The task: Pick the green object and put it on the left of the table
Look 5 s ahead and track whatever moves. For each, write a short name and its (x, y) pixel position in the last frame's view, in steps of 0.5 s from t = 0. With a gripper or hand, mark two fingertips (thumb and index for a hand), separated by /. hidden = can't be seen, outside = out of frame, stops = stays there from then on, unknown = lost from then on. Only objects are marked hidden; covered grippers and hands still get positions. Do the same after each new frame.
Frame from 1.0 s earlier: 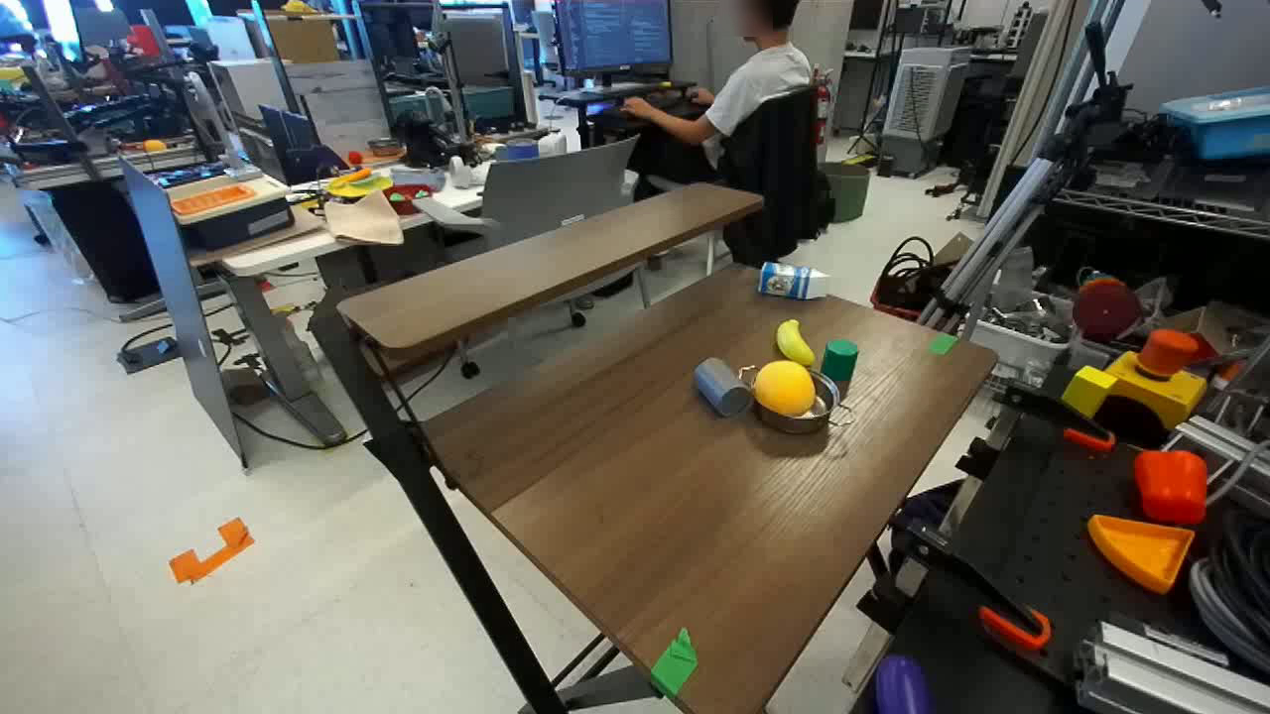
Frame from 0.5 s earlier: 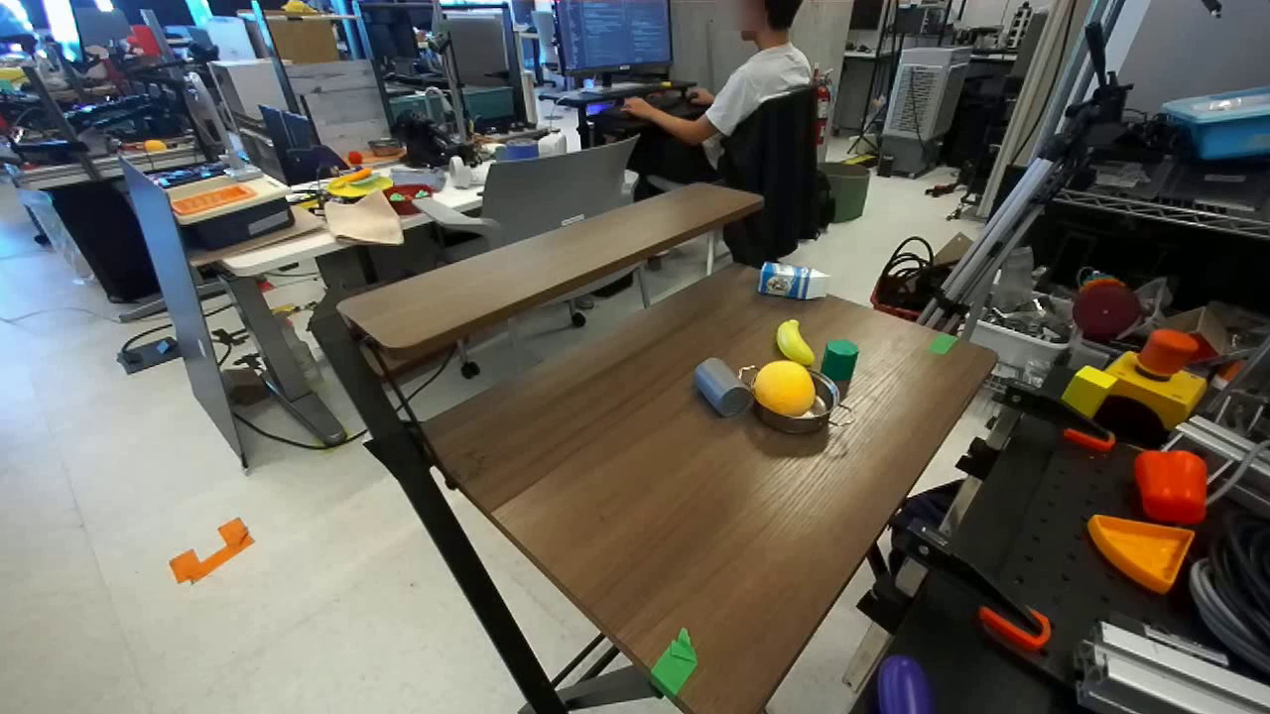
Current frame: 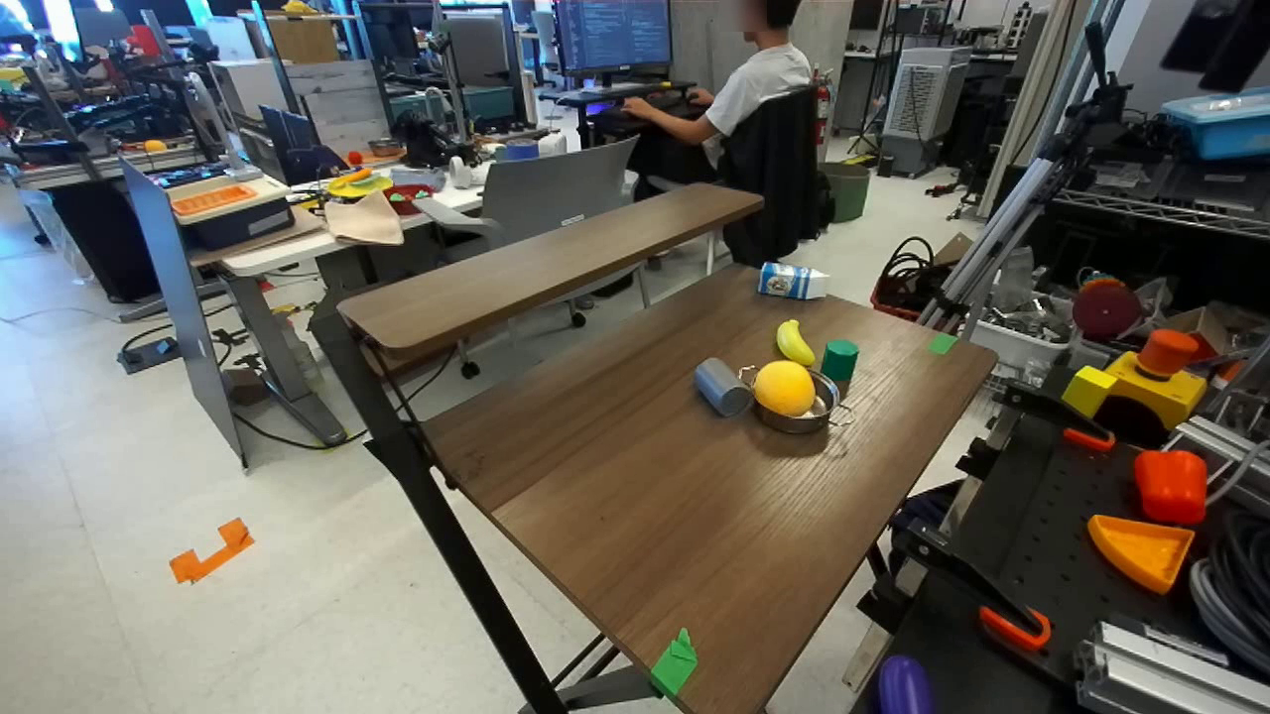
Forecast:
green cylinder: (839, 361) (839, 361) (839, 361) (839, 361) (839, 361) (837, 361) (835, 361) (841, 347) (846, 333) (833, 333) (803, 376)
gripper: (1219, 89)/(1185, 72) (1079, 188)/(1018, 174) (946, 254)/(880, 246) (890, 320)/(823, 317) (874, 342)/(809, 340) (871, 357)/(806, 354) (853, 362)/(816, 361) (853, 357)/(823, 356) (872, 328)/(841, 329) (846, 331)/(815, 337) (807, 374)/(778, 387)

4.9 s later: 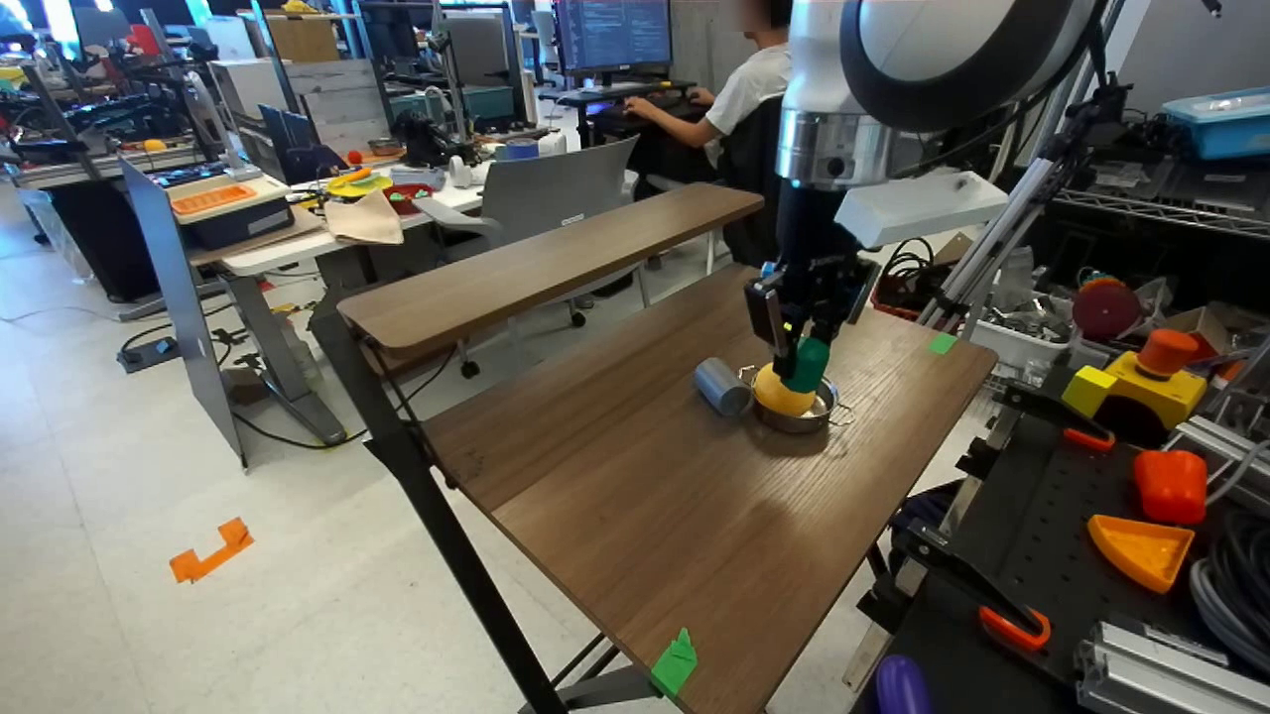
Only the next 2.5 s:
green cylinder: (804, 363) (800, 411) (778, 438) (760, 454) (755, 452) (750, 450)
human hand on the right: (690, 99)/(689, 91) (690, 99)/(687, 91) (675, 100)/(670, 94) (664, 101)/(658, 95) stops
gripper: (815, 362)/(785, 373) (806, 406)/(780, 424) (796, 439)/(774, 460) (761, 441)/(740, 460) (770, 433)/(732, 467) (807, 407)/(764, 452)

